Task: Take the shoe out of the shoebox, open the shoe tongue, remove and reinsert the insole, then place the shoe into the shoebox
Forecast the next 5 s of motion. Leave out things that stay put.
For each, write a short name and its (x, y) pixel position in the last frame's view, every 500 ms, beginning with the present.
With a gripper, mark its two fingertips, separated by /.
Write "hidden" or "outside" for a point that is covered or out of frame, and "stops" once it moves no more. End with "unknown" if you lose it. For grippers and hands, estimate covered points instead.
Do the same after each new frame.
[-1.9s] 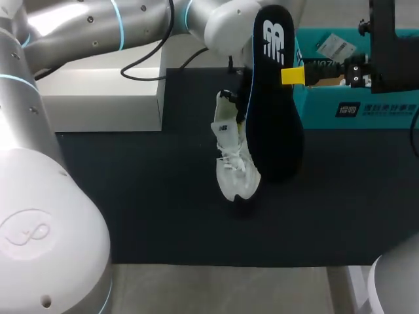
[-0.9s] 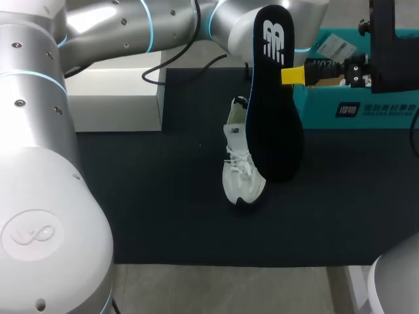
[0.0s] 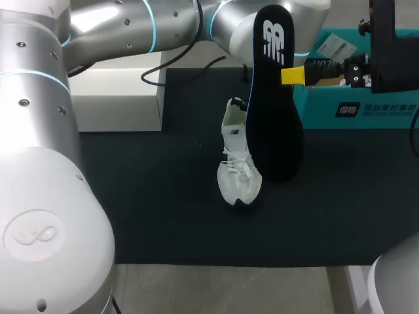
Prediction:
black and blue insole: (274, 96) (274, 96) (274, 96) (291, 75) (310, 51) (317, 44) (331, 33) (325, 27) (301, 27) (288, 26) (288, 25)
robot's left gripper: (248, 141)/(247, 141) (269, 136)/(250, 134) (282, 108)/(250, 113) (292, 78)/(262, 90) (290, 72)/(263, 87) (291, 54)/(268, 75) (291, 34)/(273, 57) (279, 31)/(272, 58) (293, 38)/(285, 62) (291, 39)/(284, 62) (292, 42)/(284, 65)
robot's right gripper: (281, 79)/(282, 79) (281, 79)/(282, 79) (281, 79)/(282, 79) (320, 36)/(320, 37) (328, 23)/(328, 24) (331, 19)/(332, 20) (356, 12)/(356, 13) (337, 10)/(337, 11) (304, 10)/(304, 11) (292, 8)/(292, 9) (291, 6)/(291, 6)

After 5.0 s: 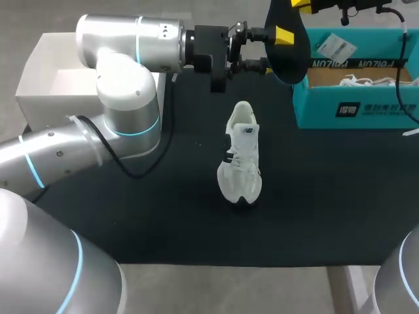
black and blue insole: (288, 25) (278, 35) (280, 43) (281, 50) (276, 50) (270, 50) (266, 48) (262, 45) (266, 41) (263, 28) (262, 30)
robot's left gripper: (292, 42)/(284, 65) (293, 43)/(284, 64) (281, 45)/(275, 65) (278, 49)/(276, 63) (281, 57)/(281, 58) (277, 58)/(277, 59) (265, 46)/(265, 47) (263, 44)/(263, 45) (268, 37)/(268, 39) (263, 23)/(263, 25) (264, 20)/(264, 22)
robot's right gripper: (291, 6)/(291, 6) (282, 17)/(282, 17) (287, 23)/(287, 24) (285, 26)/(286, 27) (283, 30)/(284, 31) (294, 6)/(294, 22) (316, 21)/(315, 49) (314, 30)/(314, 58) (310, 33)/(310, 62) (310, 34)/(309, 64) (308, 36)/(307, 66)

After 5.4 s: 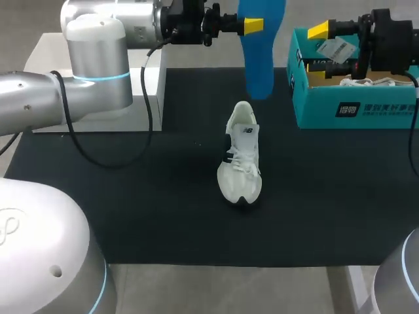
black and blue insole: (261, 35) (260, 40) (259, 44) (259, 48) (263, 52) (263, 52) (264, 55) (262, 54) stops
robot's left gripper: (263, 23)/(262, 24) (263, 24)/(263, 23) (260, 27)/(260, 26) (261, 32)/(262, 31) (265, 36)/(265, 35) (264, 39)/(264, 38) (266, 42)/(266, 41) (264, 41)/(264, 40) stops
robot's right gripper: (307, 37)/(306, 67) (305, 37)/(305, 67) (302, 38)/(303, 68) (314, 14)/(320, 44) (307, 0)/(328, 23) outside/(320, 13) outside/(305, 5) outside outside outside outside/(298, 0)

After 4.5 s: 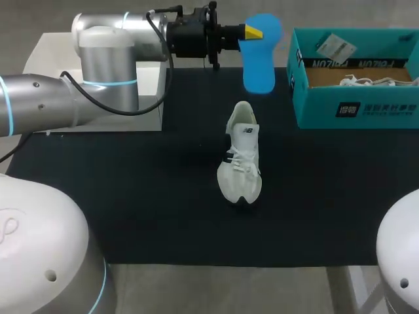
black and blue insole: (260, 52) (260, 54) (256, 51) (252, 45) (251, 39) (252, 32) (252, 20) (252, 10) (250, 1) (253, 9) (254, 24)
robot's left gripper: (262, 39)/(262, 38) (262, 41)/(262, 39) (256, 35)/(256, 34) (254, 29)/(254, 28) (253, 23)/(253, 23) (254, 16)/(254, 16) (254, 8)/(254, 9) (254, 7)/(254, 9) (253, 1)/(254, 3) (256, 10)/(256, 11) (254, 23)/(254, 25)
robot's right gripper: outside outside/(298, 0) outside (281, 12)/(315, 25) (293, 15)/(312, 36) (299, 23)/(303, 49) (300, 30)/(300, 58) (302, 35)/(300, 63) (303, 37)/(300, 65) (303, 31)/(298, 59) (302, 18)/(300, 46)

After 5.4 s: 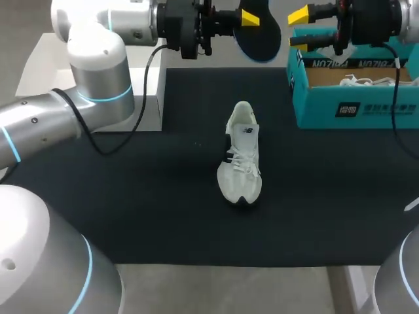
black and blue insole: (257, 24) (261, 26) (263, 26) (266, 27) (270, 25) (279, 22) (280, 22) (275, 21) (270, 20) (266, 34) (259, 51)
robot's left gripper: (259, 25)/(259, 27) (263, 29)/(263, 31) (268, 28)/(268, 29) (268, 26)/(267, 33) (240, 21)/(235, 52) (186, 55)/(174, 81) (130, 59)/(118, 85) (118, 61)/(107, 88) stops
robot's right gripper: (287, 23)/(288, 42) (275, 30)/(276, 45) (270, 32)/(271, 41) (270, 35)/(271, 37) (275, 33)/(275, 35) (284, 31)/(284, 32) (285, 34)/(285, 35) (282, 30)/(282, 31) (276, 29)/(276, 29) (270, 55)/(270, 55) (267, 66)/(268, 66)

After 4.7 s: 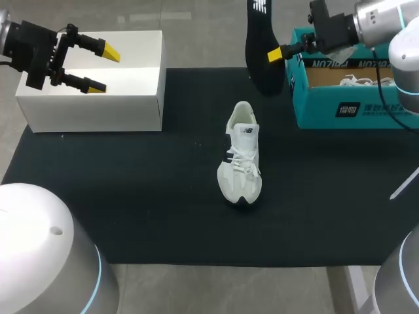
black and blue insole: (263, 43) (257, 57) (251, 70) (246, 81) (244, 94) (244, 104) (244, 111) (245, 114) (245, 116) (244, 120) (244, 124)
robot's right gripper: (269, 60)/(270, 60) (262, 74)/(263, 75) (252, 88)/(252, 89) (248, 97)/(248, 98) (247, 108)/(248, 109) (246, 119)/(247, 119) (246, 126)/(247, 127) (247, 128)/(249, 129) (249, 119)/(250, 119) (247, 129)/(248, 130) (249, 130)/(250, 130)

